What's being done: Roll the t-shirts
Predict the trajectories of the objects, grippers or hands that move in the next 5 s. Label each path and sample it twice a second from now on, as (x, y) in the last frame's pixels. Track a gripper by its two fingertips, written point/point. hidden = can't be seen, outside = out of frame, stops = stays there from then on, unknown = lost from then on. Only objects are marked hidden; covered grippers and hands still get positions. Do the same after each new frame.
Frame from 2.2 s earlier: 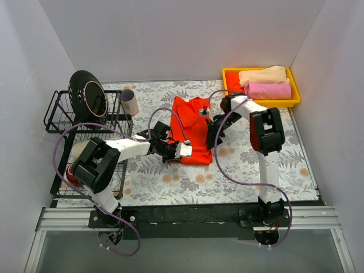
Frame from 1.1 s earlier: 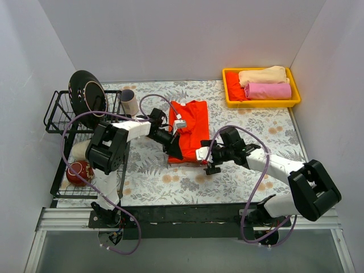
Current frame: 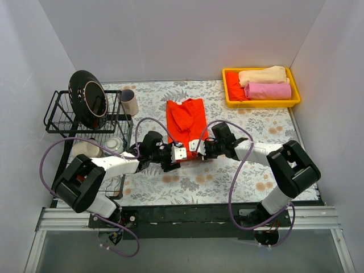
orange-red t-shirt: (187, 130) (187, 132) (188, 137) (188, 143) (187, 142) (187, 140) (187, 139) (186, 139) (186, 140) (185, 142) (182, 141)
robot's left gripper: (180, 154)/(181, 166) (178, 155)/(178, 159) (178, 158)/(178, 160) (175, 168)/(175, 169) (171, 165)/(171, 168) (175, 152)/(175, 163) (179, 160)/(179, 172) (179, 163)/(179, 167) (180, 164)/(180, 166) (181, 164)/(181, 166) (181, 158)/(181, 160)
robot's right gripper: (200, 153)/(200, 153) (200, 155)/(200, 155) (203, 157)/(203, 157) (202, 165)/(202, 165) (200, 163)/(200, 163) (199, 162)/(199, 162) (199, 162)/(199, 162) (199, 159)/(200, 159) (214, 154)/(214, 135) (204, 166)/(200, 148) (199, 163)/(197, 155)

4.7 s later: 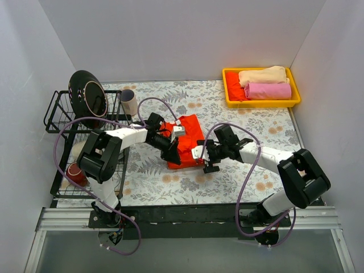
orange-red t-shirt: (184, 143) (181, 139) (180, 139) (183, 143) (187, 155) (186, 156) (184, 155) (183, 153) stops
robot's left gripper: (181, 162)/(181, 164) (177, 157)/(178, 163) (175, 154)/(178, 171) (177, 161)/(177, 163) (178, 172)/(178, 174) (174, 175)/(174, 177) (168, 154)/(170, 162) (181, 149)/(188, 165) (170, 163)/(173, 180) (174, 162)/(175, 176) (174, 167)/(174, 180)
robot's right gripper: (203, 168)/(198, 150) (195, 155)/(195, 154) (196, 155)/(196, 154) (198, 161)/(198, 159) (202, 169)/(201, 168) (198, 172)/(198, 172) (197, 172)/(197, 171) (194, 170)/(194, 170) stops

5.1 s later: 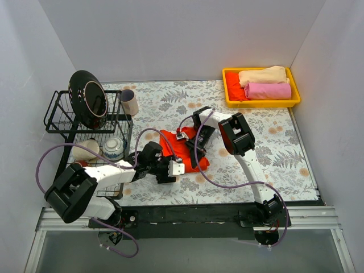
orange-red t-shirt: (184, 151) (185, 149) (187, 147) (185, 147) (183, 147) (180, 146) (184, 147) (189, 159) (190, 168) stops
robot's left gripper: (175, 167)/(174, 179) (177, 168)/(177, 169) (178, 162)/(178, 163) (179, 160)/(179, 161) (178, 159)/(178, 160) (173, 155)/(174, 164) (175, 158)/(177, 166) (177, 164)/(177, 165) (175, 174)/(175, 175) (171, 172)/(171, 176) (175, 155)/(174, 177)
robot's right gripper: (193, 169)/(193, 169) (194, 157)/(196, 155) (212, 159)/(212, 140) (200, 167)/(197, 148) (196, 165)/(194, 152) (193, 155)/(193, 152) (196, 157)/(196, 154) (202, 166)/(201, 163) (202, 174)/(201, 172) (199, 172)/(198, 171) (198, 170)/(199, 170)

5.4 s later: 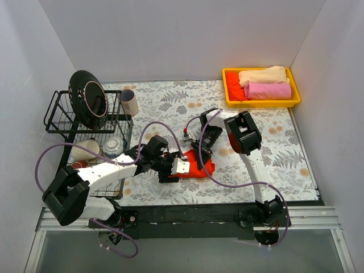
orange-red t-shirt: (191, 165) (191, 165) (191, 161) (188, 165) (187, 167) (188, 166) (192, 171) (191, 168) (199, 163) (201, 165) (202, 167)
robot's left gripper: (179, 166)/(177, 181) (179, 170)/(179, 172) (180, 168)/(180, 170) (178, 171)/(178, 173) (179, 170)/(179, 172) (177, 168)/(177, 169) (179, 169)/(179, 170) (178, 166)/(178, 167) (178, 152)/(179, 158) (192, 152)/(192, 165) (195, 163)/(195, 171)
robot's right gripper: (199, 170)/(199, 170) (199, 169)/(199, 170) (216, 147)/(218, 133) (205, 173)/(202, 154) (201, 173)/(196, 159) (199, 166)/(198, 164) (205, 172)/(203, 170) (203, 169)/(202, 168) (210, 166)/(210, 165) (210, 167)/(210, 167) (211, 164)/(213, 167)

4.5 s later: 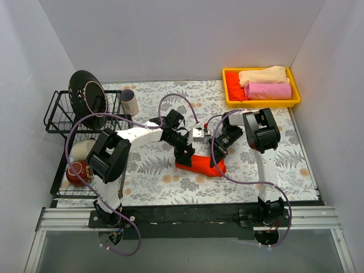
orange-red t-shirt: (201, 165) (202, 167) (204, 171) (205, 174) (204, 174) (202, 172) (208, 170) (219, 150) (246, 101) (262, 83) (264, 81)
robot's left gripper: (192, 154)/(192, 166) (196, 163)/(195, 171) (198, 167)/(197, 174) (199, 169)/(199, 175) (199, 169)/(199, 174) (198, 169)/(198, 174) (198, 133)/(200, 141) (178, 98)/(184, 111) (177, 107)/(182, 119) (177, 114)/(182, 124) (177, 116)/(182, 127)
robot's right gripper: (210, 167)/(210, 167) (212, 164)/(213, 165) (226, 159)/(229, 140) (212, 181)/(209, 161) (209, 183)/(207, 164) (202, 174)/(201, 166) (207, 168)/(206, 166) (220, 150)/(220, 147) (250, 94)/(251, 91) (267, 84)/(269, 81) (270, 72)/(270, 70)

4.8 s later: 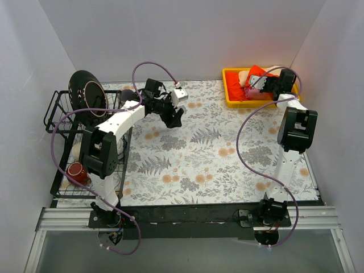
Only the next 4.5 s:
orange-red t-shirt: (264, 80) (265, 83) (266, 86) (266, 86) (266, 87) (266, 91) (267, 92) stops
robot's left gripper: (177, 115)/(182, 126) (178, 116)/(183, 126) (178, 116)/(183, 126) (178, 116)/(184, 126) (179, 119)/(184, 128) (179, 119)/(185, 128) (179, 120)/(185, 130) (180, 123)/(185, 133) (180, 125)/(185, 134) (175, 119)/(184, 132)
robot's right gripper: (268, 80)/(269, 77) (272, 74)/(273, 71) (267, 92)/(267, 89) (266, 93)/(266, 90) (265, 92)/(266, 89) (266, 96)/(266, 93) (267, 93)/(267, 90) (267, 97)/(267, 94) (271, 102)/(272, 85) (259, 91)/(271, 80)

